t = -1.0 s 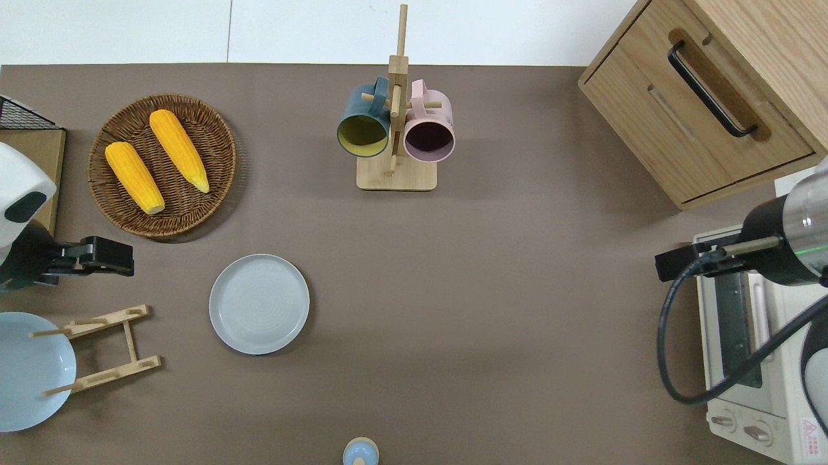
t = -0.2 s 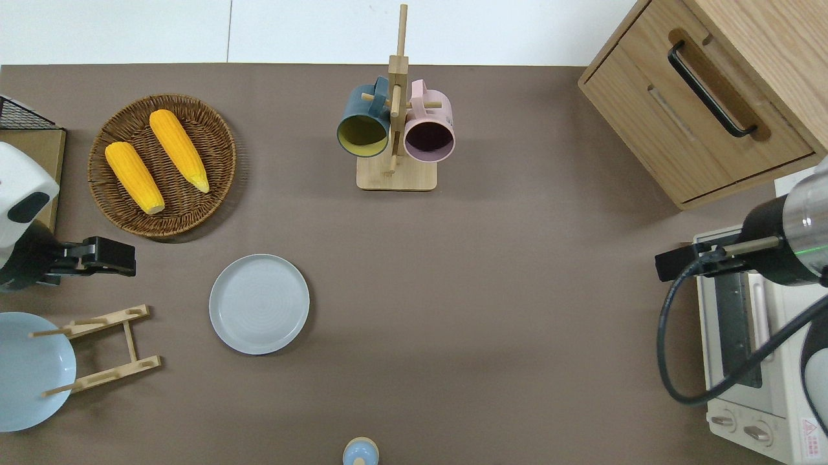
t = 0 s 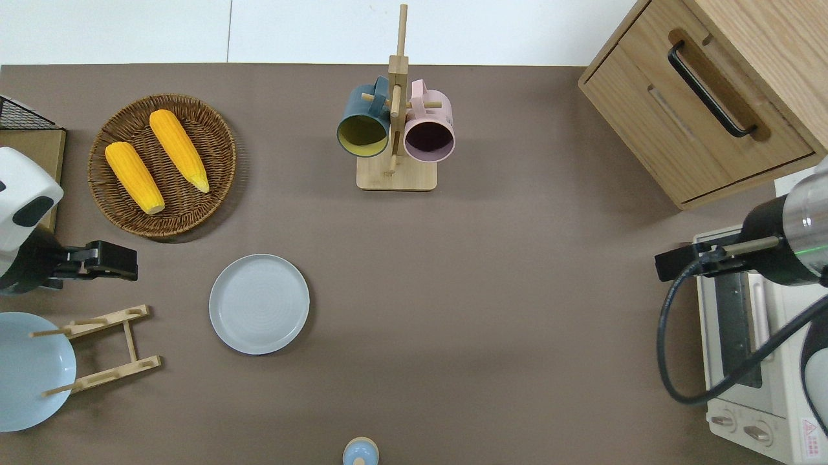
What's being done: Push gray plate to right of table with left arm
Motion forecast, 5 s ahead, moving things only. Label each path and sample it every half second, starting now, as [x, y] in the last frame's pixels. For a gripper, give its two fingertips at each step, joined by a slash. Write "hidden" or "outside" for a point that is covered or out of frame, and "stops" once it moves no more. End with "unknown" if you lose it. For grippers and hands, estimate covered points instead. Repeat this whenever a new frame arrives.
gray plate: [259, 304] [259, 304] [259, 304] [259, 304] [261, 301] [261, 300] [273, 297] [304, 289] [368, 283] [423, 282] [458, 282]
robot's left gripper: [133, 273]/[63, 281] [175, 301]/[115, 310] [211, 307]/[160, 317] [230, 304]/[184, 314] [221, 306]/[215, 307] [219, 306]/[218, 306] [222, 306]/[220, 306] [266, 306]/[264, 306] [330, 306]/[329, 307] [389, 310]/[387, 311] [429, 310]/[427, 312]

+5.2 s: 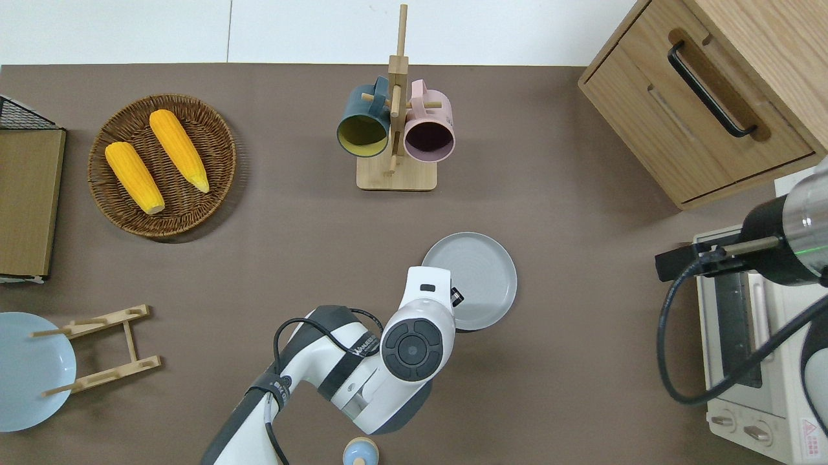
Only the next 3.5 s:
robot's left gripper: [435, 310]/[433, 312] [443, 312]/[441, 314] [447, 307]/[426, 323] [437, 300]/[392, 322] [351, 294]/[296, 308] [241, 298]/[174, 306] [154, 286]/[80, 294] [154, 277]/[81, 282]

